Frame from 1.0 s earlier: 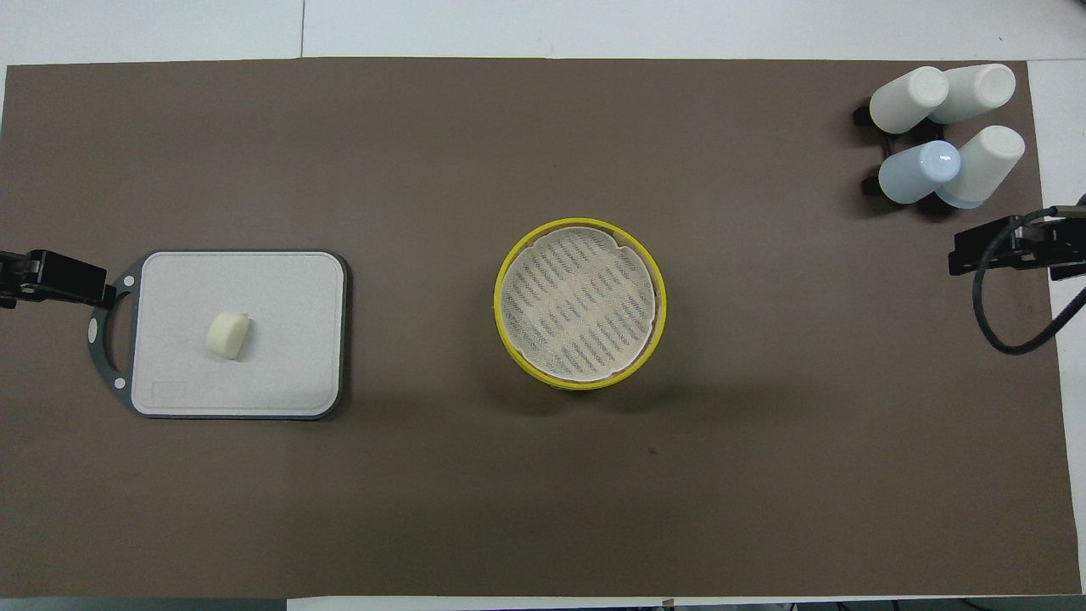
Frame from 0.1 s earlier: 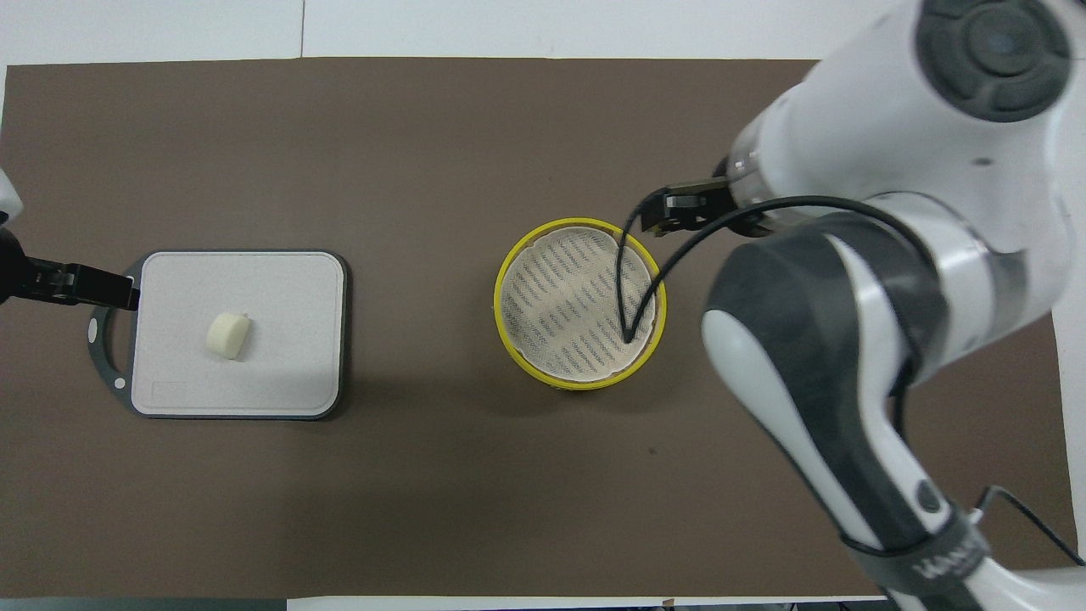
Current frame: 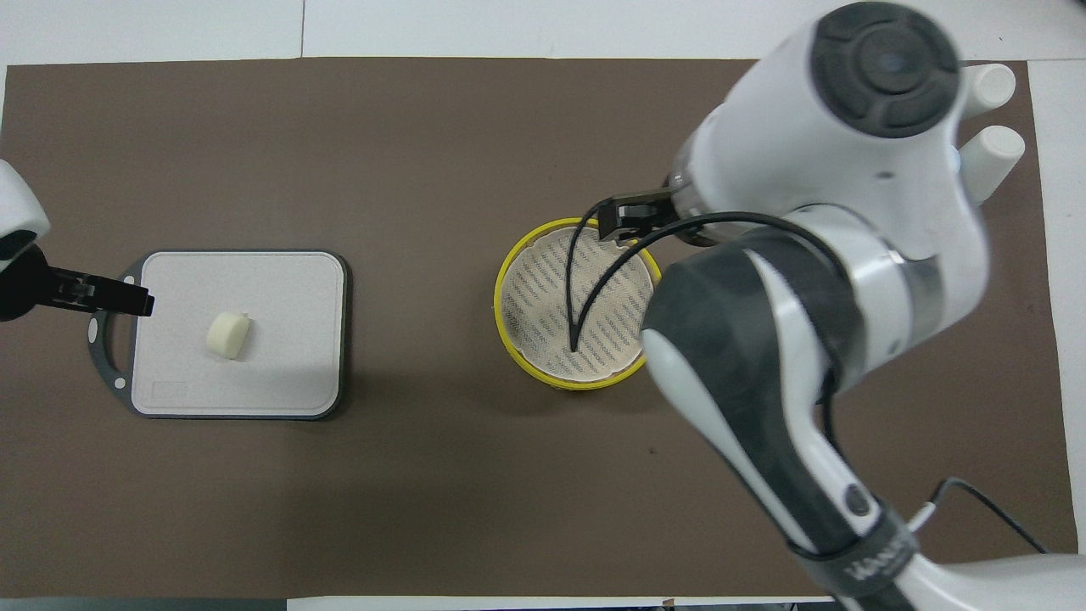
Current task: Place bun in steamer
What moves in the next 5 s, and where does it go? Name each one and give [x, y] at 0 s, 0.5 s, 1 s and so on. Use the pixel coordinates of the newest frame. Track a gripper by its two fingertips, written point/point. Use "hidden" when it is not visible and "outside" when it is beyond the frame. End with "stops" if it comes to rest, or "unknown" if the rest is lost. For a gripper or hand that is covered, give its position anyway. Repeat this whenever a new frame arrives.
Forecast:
small white bun: [229, 336] [229, 336] [229, 336] [228, 336] [244, 328] [378, 274] hidden hidden [570, 302] [570, 302] hidden
yellow-rimmed steamer lid with cloth liner: [580, 304] [580, 304] [580, 304] [581, 304] [584, 304] hidden [969, 244] [963, 260] [956, 260] hidden [594, 300]
robot's left gripper: [142, 304]/[62, 296] [220, 343]/[160, 330] [240, 336]/[185, 322] [242, 333]/[223, 328] [223, 323]/[207, 320] [364, 250]/[345, 255] [563, 280]/[545, 285] [572, 286]/[550, 293] [544, 267]/[484, 289] [295, 260]/[214, 284] [147, 293]/[60, 302]
robot's right gripper: [701, 229]/[620, 235] [524, 298]/[452, 299] [524, 295]/[461, 296] [506, 299]/[493, 299] [502, 302]/[497, 302] [615, 281]/[608, 282] [891, 271]/[885, 273] [897, 295]/[890, 298] [879, 293]/[873, 296] [707, 283]/[701, 285] [521, 301]/[515, 301]

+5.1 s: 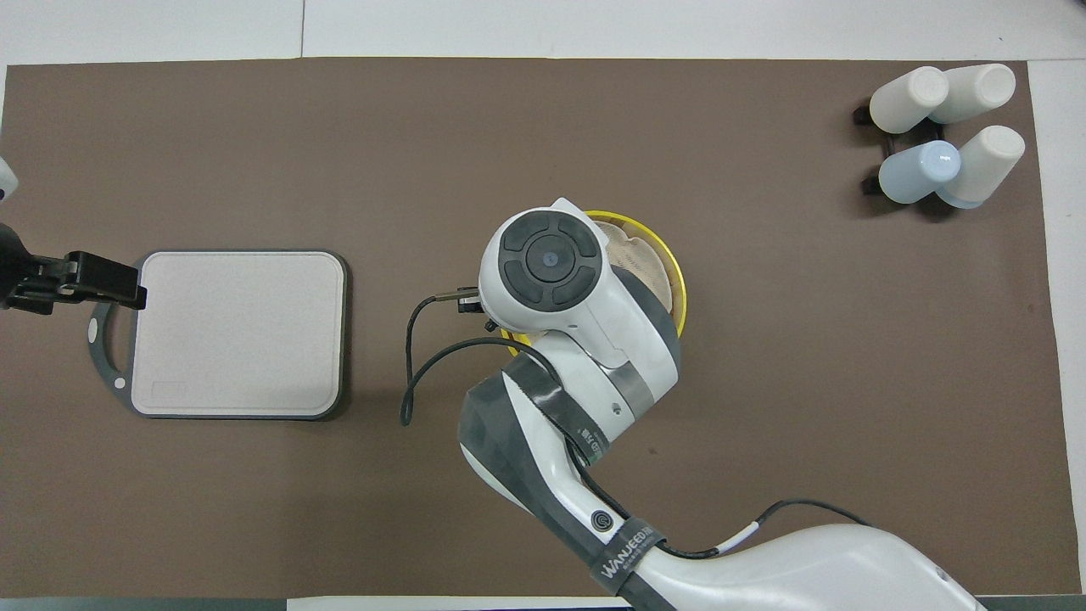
robot's left gripper: [135, 297]/[47, 305] [120, 301]/[29, 307] [120, 295]/[30, 301] stops
robot's right gripper: [513, 302]/[507, 303] [493, 301]/[487, 301] [502, 302]/[497, 302] [502, 303]/[497, 303] [502, 298]/[496, 298] [520, 287]/[488, 287] [560, 261]/[511, 260] [862, 280]/[772, 293] [974, 306]/[875, 315] [974, 268]/[878, 276] [976, 265]/[879, 273]

